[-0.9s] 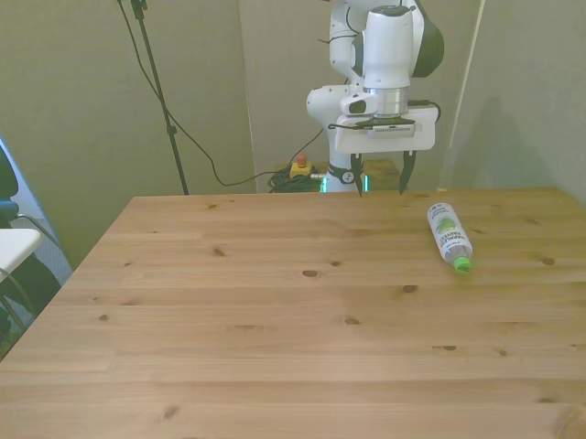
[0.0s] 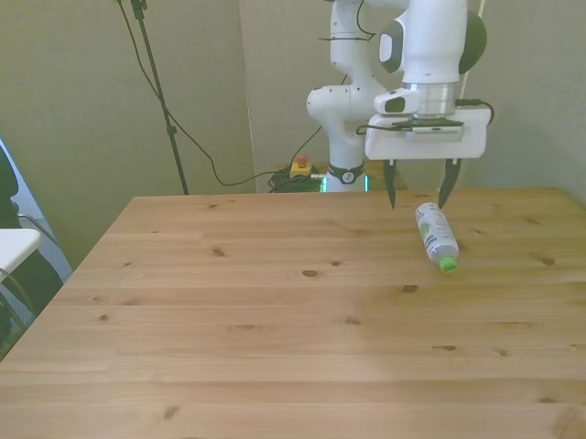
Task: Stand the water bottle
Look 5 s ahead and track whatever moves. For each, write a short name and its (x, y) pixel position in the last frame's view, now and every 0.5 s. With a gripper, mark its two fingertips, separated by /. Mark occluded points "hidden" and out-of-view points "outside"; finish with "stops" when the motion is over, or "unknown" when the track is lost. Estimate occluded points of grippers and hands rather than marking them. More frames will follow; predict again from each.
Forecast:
white bottle with green cap: (437, 235) (436, 235) (436, 235) (437, 235) (437, 235) (437, 233) (450, 231) (445, 226) (404, 238) (364, 250) (329, 264)
robot gripper: (394, 209)/(439, 209) (420, 259)/(468, 260) (427, 272)/(474, 274) (427, 274)/(472, 277) (428, 271)/(459, 273) (430, 269)/(450, 272) (444, 269)/(467, 272) (431, 230)/(455, 234) (387, 225)/(407, 233) (343, 220)/(358, 232) (305, 221)/(317, 236)

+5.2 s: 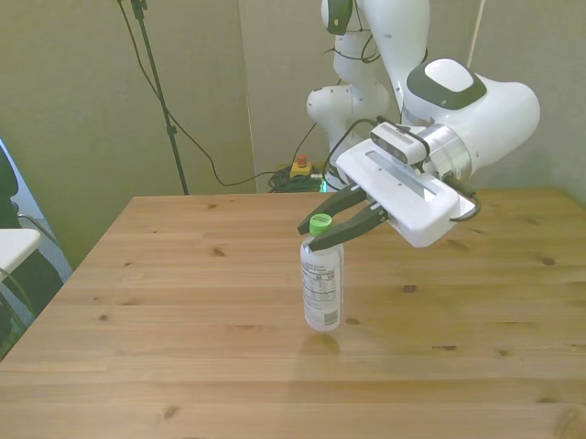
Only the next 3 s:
white bottle with green cap: (322, 276) (317, 292) (314, 301) stops
robot gripper: (299, 232)/(309, 249) (293, 251)/(305, 268) (292, 258)/(301, 278) (290, 253)/(303, 277) (289, 238)/(311, 273) (338, 187)/(378, 208) (356, 183)/(401, 195)

